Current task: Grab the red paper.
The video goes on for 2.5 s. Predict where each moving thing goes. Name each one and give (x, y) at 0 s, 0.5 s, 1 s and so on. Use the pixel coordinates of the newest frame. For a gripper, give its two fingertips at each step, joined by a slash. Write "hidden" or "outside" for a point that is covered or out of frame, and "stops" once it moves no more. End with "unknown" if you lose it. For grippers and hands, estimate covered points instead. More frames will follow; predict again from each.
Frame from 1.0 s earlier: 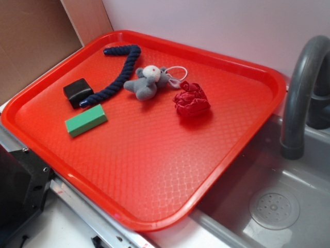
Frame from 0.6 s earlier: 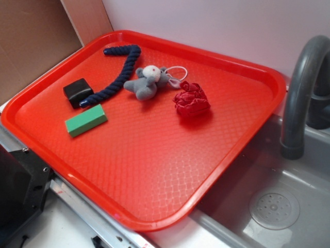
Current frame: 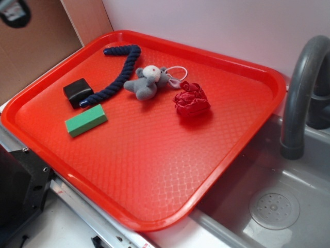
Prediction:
crumpled red paper: (192, 100) (192, 100) (192, 100) (192, 101) (187, 92) (171, 67)
black robot gripper: (19, 25)/(34, 0) (98, 53)/(102, 6) (162, 88)/(157, 41) (191, 123)/(186, 76) (188, 122)/(185, 81) (178, 92)/(170, 63)

